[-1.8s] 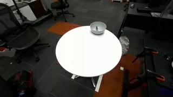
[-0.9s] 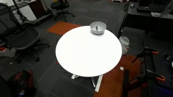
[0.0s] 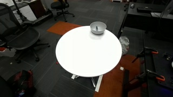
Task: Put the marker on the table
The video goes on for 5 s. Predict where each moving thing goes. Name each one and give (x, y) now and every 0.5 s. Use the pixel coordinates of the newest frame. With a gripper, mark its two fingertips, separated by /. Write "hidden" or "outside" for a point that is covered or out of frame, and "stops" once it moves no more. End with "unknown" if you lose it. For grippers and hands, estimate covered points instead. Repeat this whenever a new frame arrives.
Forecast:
gripper: outside outside outside (107, 5)/(96, 4) (107, 11)/(96, 11) (106, 16)/(96, 15) (106, 19)/(97, 19) (105, 21)/(96, 21) (104, 23)/(96, 23) (103, 25)/(95, 25) (103, 26)/(95, 27)

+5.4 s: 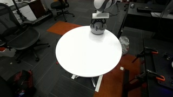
teal-capped marker: (97, 29) (97, 29) (97, 29) (97, 29) (96, 25) (96, 20) (96, 18) (95, 23) (92, 31) (91, 39) (91, 48)
gripper: (102, 27)/(94, 27) (102, 28)/(94, 28) (100, 29)/(96, 29) (98, 29)/(97, 29) (97, 25)/(96, 25) (96, 17)/(95, 17) (96, 16)/(95, 16) (96, 22)/(94, 22) (93, 29)/(90, 28) (92, 36)/(90, 36) (92, 46)/(90, 46)

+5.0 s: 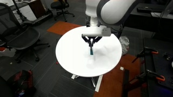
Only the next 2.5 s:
teal-capped marker: (91, 48) (91, 53) (91, 56) (95, 58) (94, 58) (93, 59)
gripper: (92, 46)/(90, 46) (91, 50)/(89, 50) (92, 53)/(90, 53) (94, 53)/(86, 53) (96, 44)/(85, 44) (99, 34)/(86, 34)

